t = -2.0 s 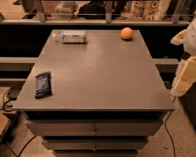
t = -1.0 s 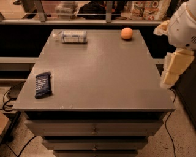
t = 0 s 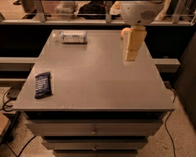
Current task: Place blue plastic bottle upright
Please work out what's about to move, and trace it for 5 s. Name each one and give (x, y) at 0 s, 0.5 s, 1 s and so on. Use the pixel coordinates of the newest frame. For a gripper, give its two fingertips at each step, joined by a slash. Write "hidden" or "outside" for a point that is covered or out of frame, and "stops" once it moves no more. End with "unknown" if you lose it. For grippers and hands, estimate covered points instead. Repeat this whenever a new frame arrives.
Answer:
robot gripper: (127, 64)/(111, 13) (124, 64)/(107, 15) (112, 63)/(94, 20) (99, 60)/(80, 23) (90, 54)/(73, 21) (83, 53)/(69, 22) (78, 53)/(66, 23) (76, 51)/(66, 21) (74, 51)/(66, 20) (73, 51)/(65, 22) (71, 51)/(64, 23)

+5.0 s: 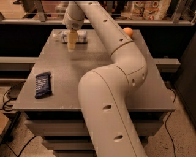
robot gripper: (71, 51)/(64, 23) (71, 50)/(66, 22) (71, 49)/(67, 21) (71, 50)/(67, 22) (70, 52)/(67, 23) (70, 53)/(67, 24) (70, 53)/(67, 25) (69, 52)/(67, 27) (68, 46)/(67, 31) (68, 42)/(67, 32) (68, 42)/(66, 32)

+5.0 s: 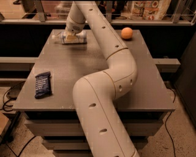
robot gripper: (68, 42)/(66, 32) (68, 42)/(66, 32) (67, 44)/(66, 32) (68, 48)/(65, 25) (70, 44)/(65, 15) (70, 41)/(63, 12) (70, 44)/(63, 14) (69, 49)/(62, 19) (68, 52)/(63, 23) (69, 54)/(65, 27) (70, 54)/(67, 29)

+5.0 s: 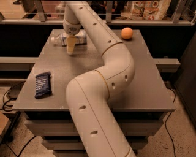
clear plastic bottle with blue label: (70, 39) (70, 40) (70, 43) (71, 39) (71, 27) (70, 17) (69, 12) (70, 14) (73, 15) (76, 17) (79, 20)
robot gripper: (70, 54)/(67, 29) (69, 51)/(67, 34) (69, 49)/(68, 37) (70, 46)/(68, 34) (70, 36)/(67, 21) (69, 26)/(66, 11) (68, 22)/(66, 6) (69, 24)/(67, 8) (70, 24)/(70, 8) (72, 24)/(74, 9) (76, 26)/(79, 11)

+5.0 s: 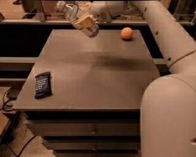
clear plastic bottle with blue label: (79, 20) (80, 27) (82, 31) (83, 32) (85, 32) (87, 33) (88, 34) (89, 36) (90, 37) (90, 38) (89, 40)
robot gripper: (76, 26)/(79, 11) (76, 33)/(79, 18) (77, 37)/(82, 22) (78, 38)/(84, 23) (80, 39)/(87, 25) (81, 39)/(89, 27) (82, 39)/(90, 28) (83, 41)/(92, 30) (83, 42)/(93, 31) (83, 44)/(94, 32) (81, 47)/(94, 32)

